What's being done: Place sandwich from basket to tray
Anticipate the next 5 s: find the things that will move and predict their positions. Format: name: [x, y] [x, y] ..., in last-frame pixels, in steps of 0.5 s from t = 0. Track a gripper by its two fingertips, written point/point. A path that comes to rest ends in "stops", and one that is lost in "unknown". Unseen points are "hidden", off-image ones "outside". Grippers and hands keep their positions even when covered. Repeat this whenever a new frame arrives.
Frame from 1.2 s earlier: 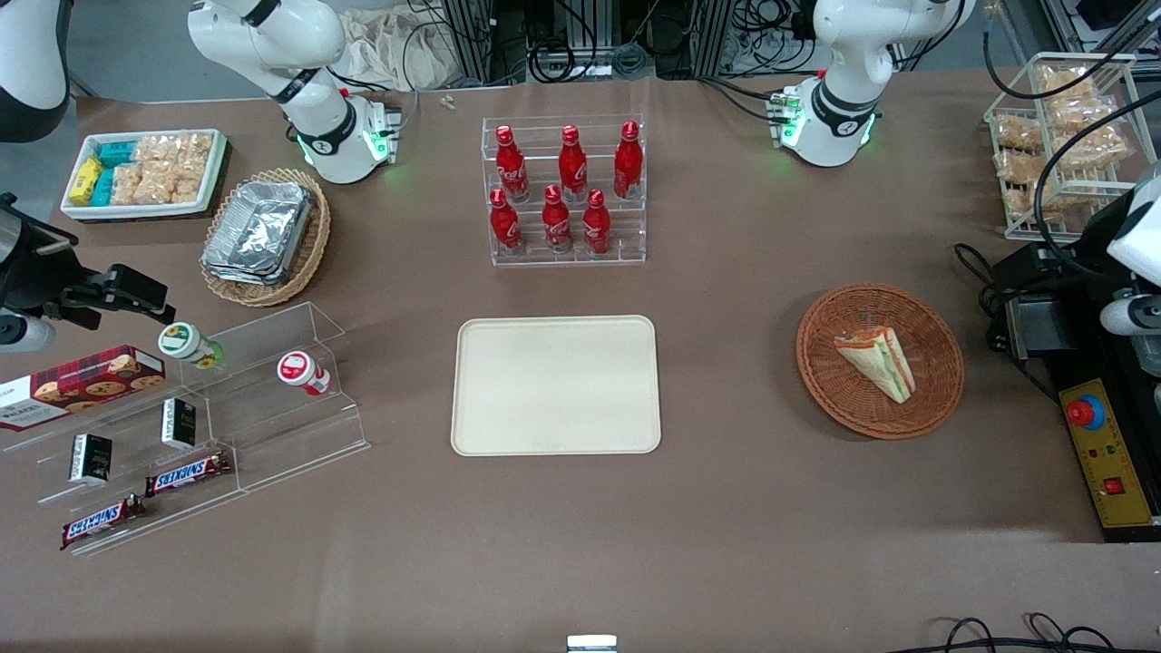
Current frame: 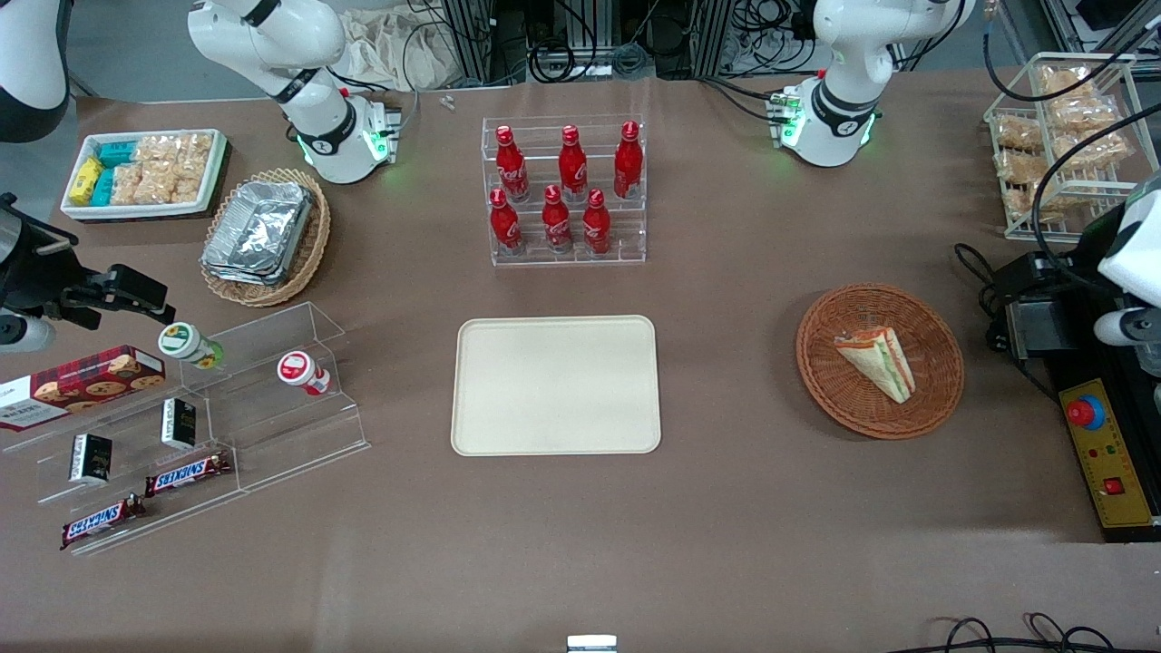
wrapped triangular sandwich: [878, 361] [878, 361] [878, 361] [878, 361] [878, 361] [878, 361] [878, 361] [881, 361] [911, 356] [911, 353] [807, 359]
gripper: [999, 301]/[1080, 293] [956, 326]/[1027, 317] [923, 335]/[984, 324] [898, 342]/[950, 327] [883, 360]/[927, 340] [873, 371]/[914, 349] [860, 370]/[898, 348] [869, 367]/[886, 357] [921, 355]/[930, 350] [909, 352]/[918, 349] [794, 357]/[804, 355]

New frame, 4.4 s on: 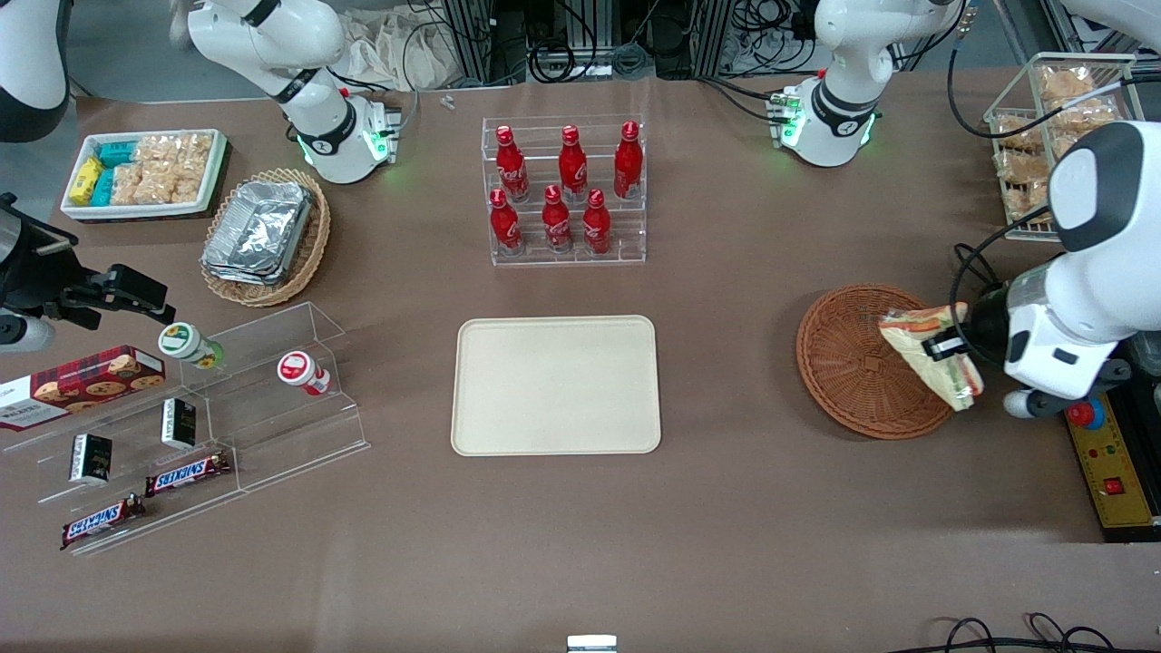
wrapped triangular sandwich: [934, 352] [830, 358] [740, 367] [681, 378] [651, 384] [637, 386] stops
gripper: [927, 352]/[935, 348] [820, 358]/[829, 356] [727, 356]/[736, 354] [667, 367]/[676, 367] [641, 374]/[650, 374] [631, 378]/[639, 378] [616, 382]/[652, 383] [674, 369]/[729, 364] [752, 367]/[813, 359] [826, 365]/[892, 359] [890, 370]/[957, 361]

